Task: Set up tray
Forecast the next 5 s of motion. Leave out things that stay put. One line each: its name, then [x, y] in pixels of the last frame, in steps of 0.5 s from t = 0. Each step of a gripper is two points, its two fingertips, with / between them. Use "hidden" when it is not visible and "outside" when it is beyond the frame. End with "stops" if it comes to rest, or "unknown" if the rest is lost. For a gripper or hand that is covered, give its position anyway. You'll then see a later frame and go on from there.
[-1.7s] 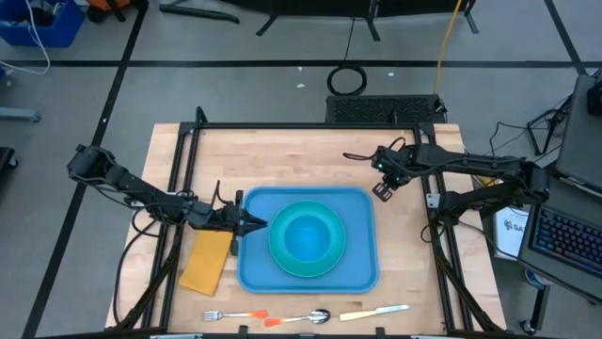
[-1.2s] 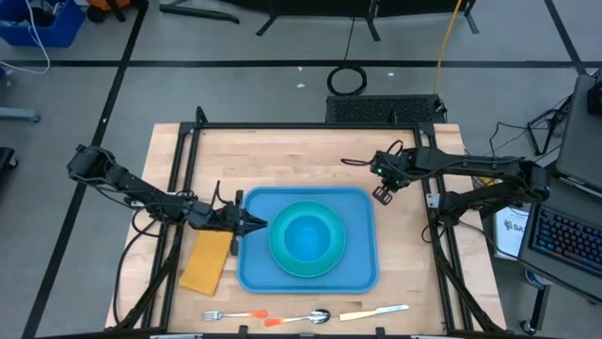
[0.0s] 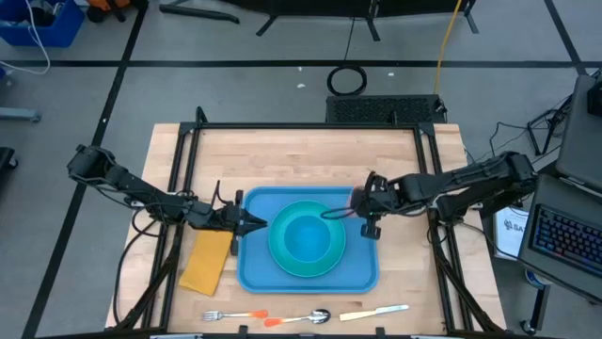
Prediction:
robot's right gripper: [359, 210]/[359, 210] [359, 215]/[359, 215] [360, 214]/[360, 214] [359, 212]/[359, 212] [358, 213]/[358, 213] [356, 215]/[356, 213] [355, 217]/[356, 209] [354, 216]/[355, 204] [341, 212]/[342, 199] [325, 214]/[325, 201] [319, 211]/[319, 196]

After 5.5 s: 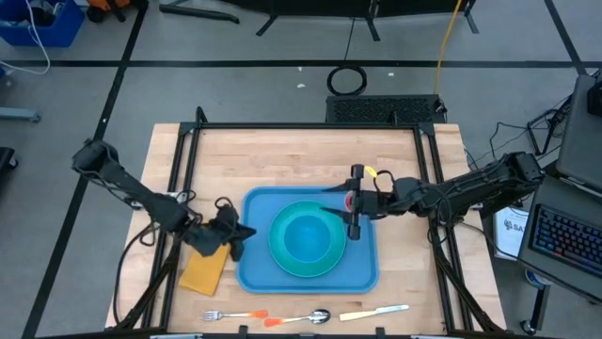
yellow folded napkin: [207, 258] [207, 258] [207, 258] [207, 258] [207, 258] [207, 258] [211, 253] [213, 252] [219, 252] [228, 250] [238, 241]
robot's left gripper: [256, 232]/[256, 232] [229, 248]/[230, 248] [224, 253]/[232, 259] [219, 252]/[229, 259] [221, 254]/[227, 259] [225, 254]/[226, 254] [226, 249]/[226, 250] [227, 248]/[227, 249] [227, 242]/[227, 243] [239, 240]/[240, 240] [248, 234]/[249, 234]

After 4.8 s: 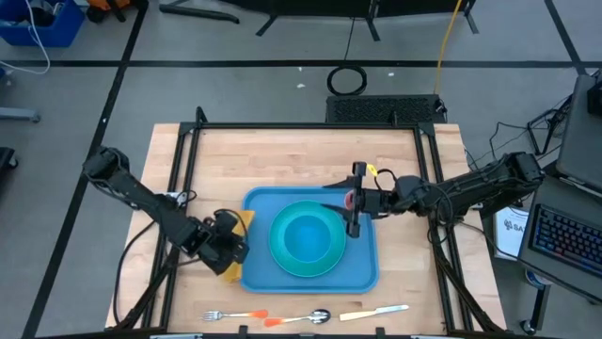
yellow folded napkin: [234, 246] [245, 234] [249, 235] [250, 234] [250, 234] [250, 233] [251, 233] [253, 233] [257, 234] [260, 235] [262, 234]
robot's left gripper: [241, 237]/[242, 237] [251, 227]/[252, 227] [262, 231]/[262, 232] [263, 223]/[268, 227] [253, 240]/[258, 246] [252, 243]/[256, 250] [252, 251]/[252, 252] [255, 256]/[255, 256] [257, 258]/[257, 258] [266, 258]/[266, 258] [272, 254]/[272, 254]

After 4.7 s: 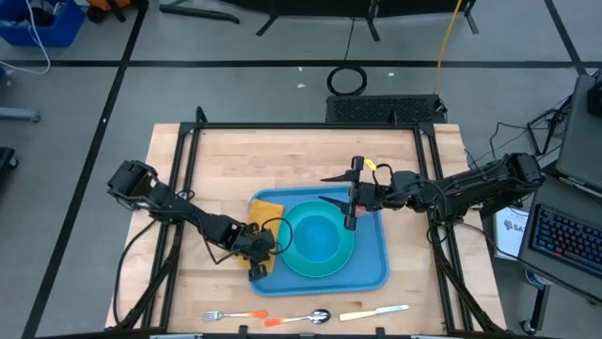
robot's left gripper: [268, 256]/[268, 257] [275, 252]/[275, 252] [278, 255]/[278, 255] [270, 252]/[270, 253] [266, 251]/[266, 251] [266, 250]/[266, 250] [266, 250]/[266, 250] [266, 249]/[267, 250] [268, 245]/[268, 246] [271, 246]/[271, 246] [276, 245]/[276, 246]
robot's right gripper: [318, 195]/[320, 180] [318, 195]/[320, 180] [320, 188]/[324, 175] [344, 193]/[344, 192] [371, 203]/[371, 203] [389, 213]/[389, 213] [394, 226]/[394, 226] [387, 230]/[387, 230] stops

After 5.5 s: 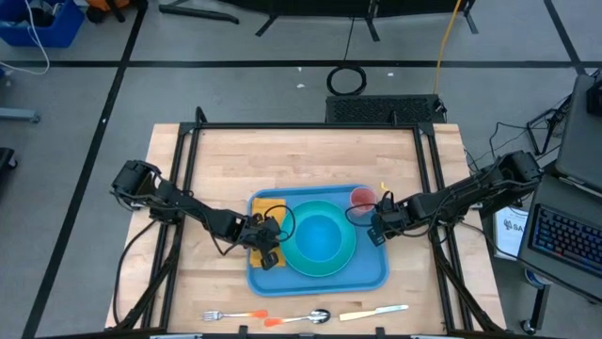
robot's left gripper: [279, 244]/[279, 245] [276, 248]/[276, 249] [270, 250]/[270, 250] [273, 252]/[273, 252] [272, 254]/[272, 254] [269, 257]/[269, 257] [270, 257]/[271, 260] [275, 250]/[276, 253] [276, 247]/[276, 251] [277, 243]/[278, 247] [281, 237]/[282, 241]
robot's right gripper: [383, 231]/[383, 231] [383, 231]/[383, 231] [383, 230]/[383, 230] [383, 230]/[383, 230] [383, 230]/[383, 230] [383, 230]/[383, 230] [383, 230]/[383, 230] [384, 230]/[384, 230] [383, 229]/[383, 229] [381, 219]/[381, 219] [378, 211]/[378, 211]

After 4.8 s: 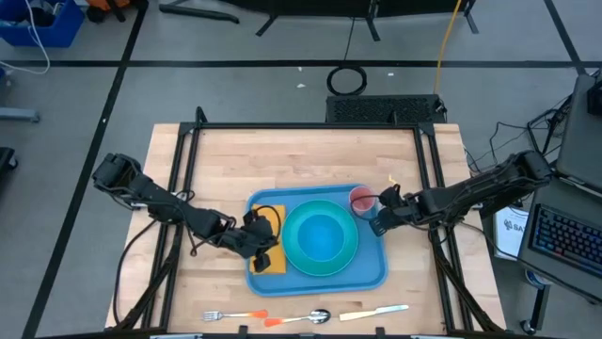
robot's left gripper: [278, 239]/[279, 243] [281, 239]/[283, 243] [276, 255]/[277, 259] [268, 259]/[269, 264] [263, 263]/[264, 268] [252, 274]/[253, 279] [246, 303]/[245, 308] [239, 299]/[238, 311] [236, 309]/[235, 323] stops
robot's right gripper: [379, 214]/[379, 214] [377, 205]/[377, 205] [353, 213]/[353, 213] [328, 240]/[328, 240] [296, 264]/[296, 264] [281, 281]/[281, 281] [287, 279]/[287, 279] stops

